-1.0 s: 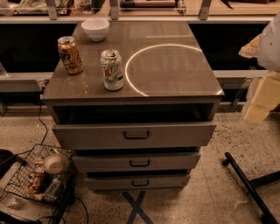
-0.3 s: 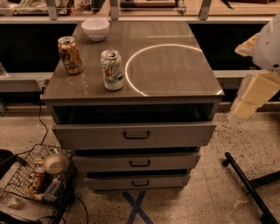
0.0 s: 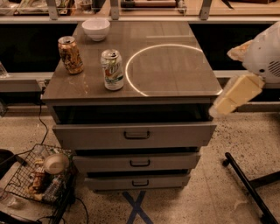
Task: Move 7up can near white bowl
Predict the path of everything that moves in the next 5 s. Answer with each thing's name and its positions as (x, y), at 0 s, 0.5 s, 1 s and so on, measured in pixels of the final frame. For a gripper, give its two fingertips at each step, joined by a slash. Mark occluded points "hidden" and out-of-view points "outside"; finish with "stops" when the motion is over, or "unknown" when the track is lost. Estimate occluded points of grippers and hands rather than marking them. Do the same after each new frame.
robot gripper: (213, 113)/(228, 53) (189, 94)/(213, 43) (168, 71)/(199, 24) (161, 74)/(192, 28) (138, 83)/(168, 39) (121, 84)/(150, 46) (111, 84)/(138, 49) (104, 80)/(127, 51) (98, 71)/(112, 53) (98, 71)/(111, 54) (96, 71)/(110, 54)

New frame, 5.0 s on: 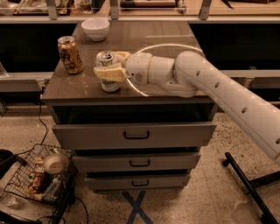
7up can: (108, 71) (113, 54) (118, 39) (118, 31) (126, 27) (130, 27) (133, 28) (126, 24) (118, 23) (118, 26) (119, 27)
robot gripper: (96, 71)/(110, 54) (101, 52)/(115, 38) (105, 34)/(120, 24) (106, 25)/(121, 17) (115, 21)/(129, 14) (119, 22)/(133, 15) (123, 22)/(137, 15) (116, 19)/(130, 12) (108, 18)/(122, 11) (108, 21)/(122, 14) (108, 23)/(123, 15)

